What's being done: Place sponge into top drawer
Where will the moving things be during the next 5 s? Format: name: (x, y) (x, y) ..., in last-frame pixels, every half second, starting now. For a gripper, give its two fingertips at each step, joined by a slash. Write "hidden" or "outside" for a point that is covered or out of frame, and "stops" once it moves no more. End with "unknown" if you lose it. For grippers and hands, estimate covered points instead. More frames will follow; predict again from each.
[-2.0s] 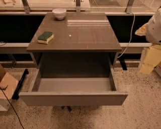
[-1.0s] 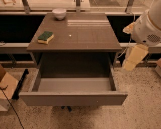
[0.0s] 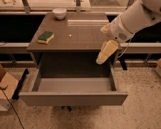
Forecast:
robot gripper with yellow fingers: (99, 62)/(101, 30) (95, 61)/(99, 29) (85, 58)/(92, 27) (77, 53)/(84, 26) (68, 49)/(76, 25) (61, 47)/(67, 26) (57, 46)/(65, 25) (48, 44)/(56, 24) (43, 44)/(51, 24) (40, 44)/(47, 26) (42, 41)/(47, 28)

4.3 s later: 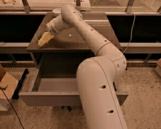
green and yellow sponge: (46, 38) (47, 37) (48, 36) (51, 35) (54, 36) (58, 36) (62, 38) (66, 51) (76, 66) (80, 72) (82, 73)
robot gripper with yellow fingers: (40, 44)/(47, 25) (41, 42)/(47, 27) (42, 39)/(47, 29) (45, 38)/(49, 31) (49, 37)/(52, 31) (52, 36)/(55, 32) (56, 38)/(59, 33) (60, 50)/(62, 46) (70, 65)/(72, 60) (75, 71)/(76, 67) (77, 74)/(79, 69)

